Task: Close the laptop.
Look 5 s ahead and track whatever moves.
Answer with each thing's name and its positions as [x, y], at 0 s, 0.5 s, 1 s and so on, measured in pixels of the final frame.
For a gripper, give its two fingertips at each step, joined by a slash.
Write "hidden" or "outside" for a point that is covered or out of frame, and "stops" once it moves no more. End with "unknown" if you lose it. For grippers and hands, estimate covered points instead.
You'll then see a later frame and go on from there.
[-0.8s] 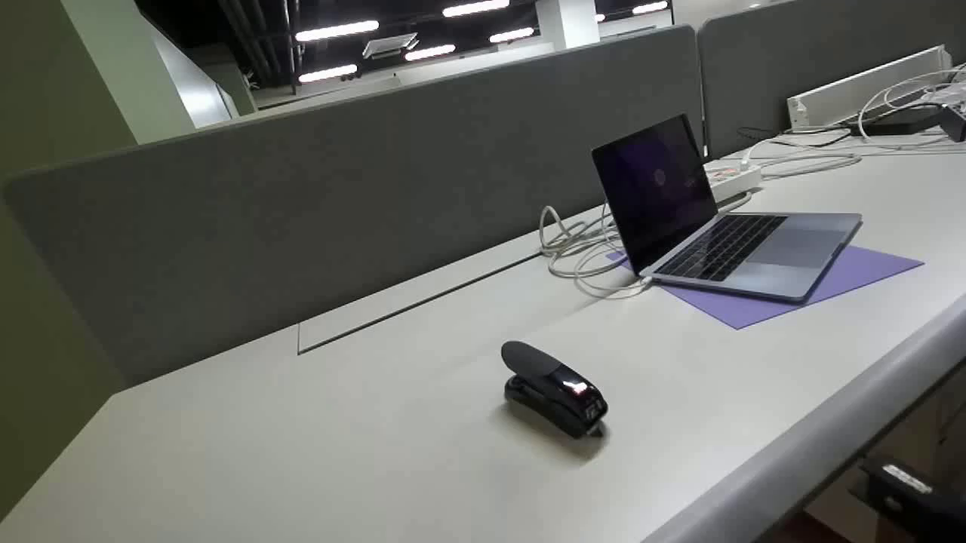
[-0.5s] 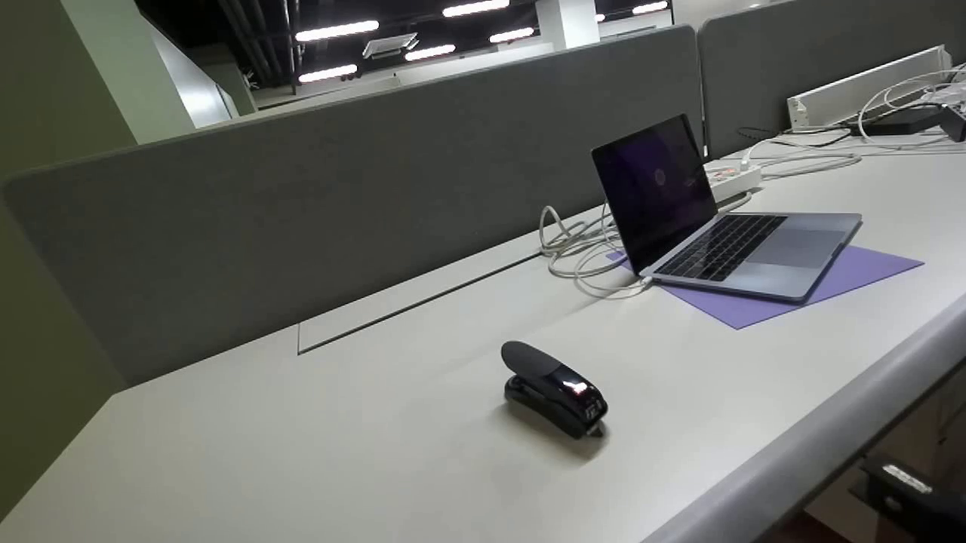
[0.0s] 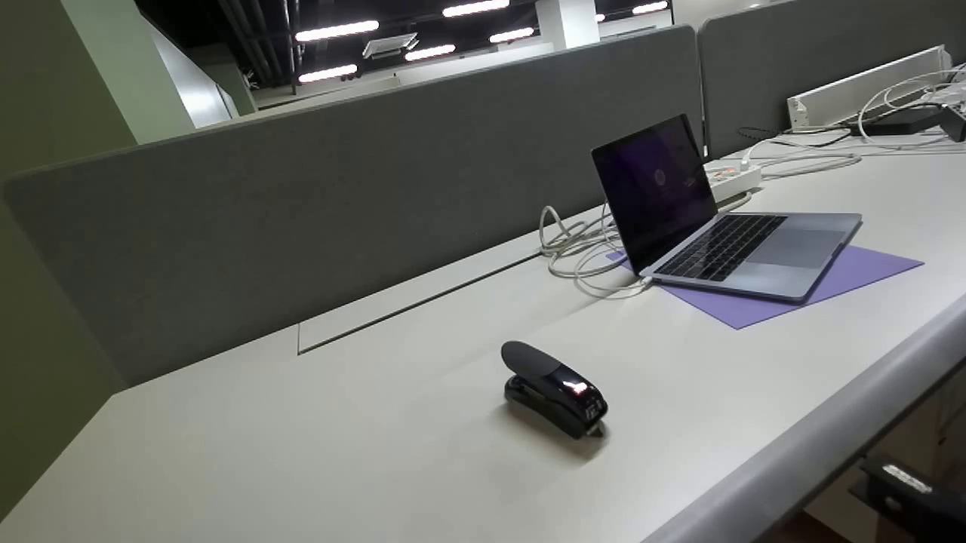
robot gripper: outside outside outside outside outside outside [663, 41]/[689, 36] [649, 59]/[674, 52] [640, 87]/[664, 80] [631, 102]/[654, 94] [622, 121]/[645, 112]

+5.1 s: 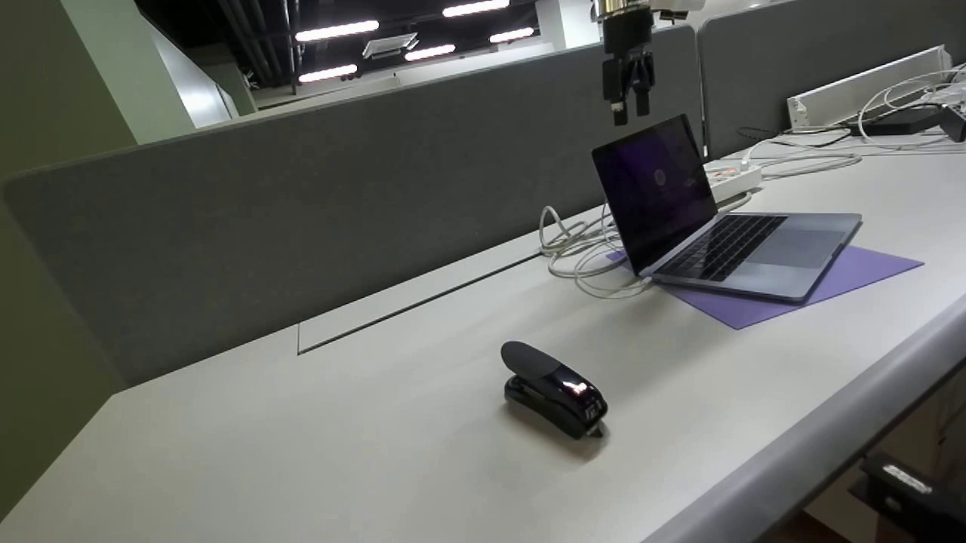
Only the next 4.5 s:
gray laptop: [719, 223] [719, 223] [723, 223] [728, 222] [737, 224] [746, 232] [751, 240] [753, 247] stops
robot gripper: [620, 124]/[643, 115] [622, 144]/[644, 134] [638, 143]/[663, 134] [655, 142]/[683, 133] [692, 150]/[720, 139] [731, 176]/[760, 164] [757, 206]/[789, 192] [779, 229]/[812, 214] [788, 239]/[822, 223] [795, 247]/[829, 228]

